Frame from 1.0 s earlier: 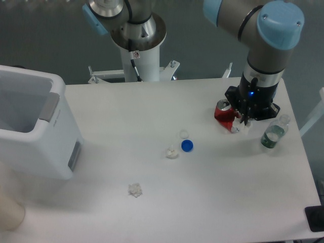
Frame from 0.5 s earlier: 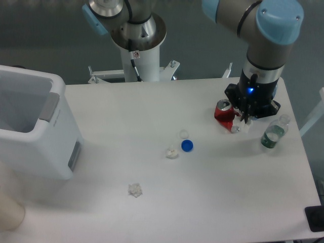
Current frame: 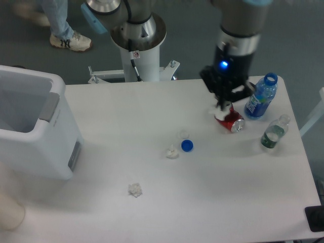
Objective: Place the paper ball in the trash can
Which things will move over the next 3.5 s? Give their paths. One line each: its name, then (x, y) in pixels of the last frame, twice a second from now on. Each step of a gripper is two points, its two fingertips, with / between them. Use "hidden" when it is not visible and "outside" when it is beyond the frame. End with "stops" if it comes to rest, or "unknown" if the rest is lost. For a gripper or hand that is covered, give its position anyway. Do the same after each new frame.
white crumpled paper ball: (219, 111) (156, 102) (89, 97) (51, 94) hidden hidden hidden hidden
gripper: (223, 109)/(223, 109) (161, 95)/(161, 95) (89, 93)/(89, 93) (41, 84)/(41, 84) (22, 86)/(14, 73) (20, 91)/(8, 69) (58, 103)/(37, 79) (159, 113)/(129, 96)

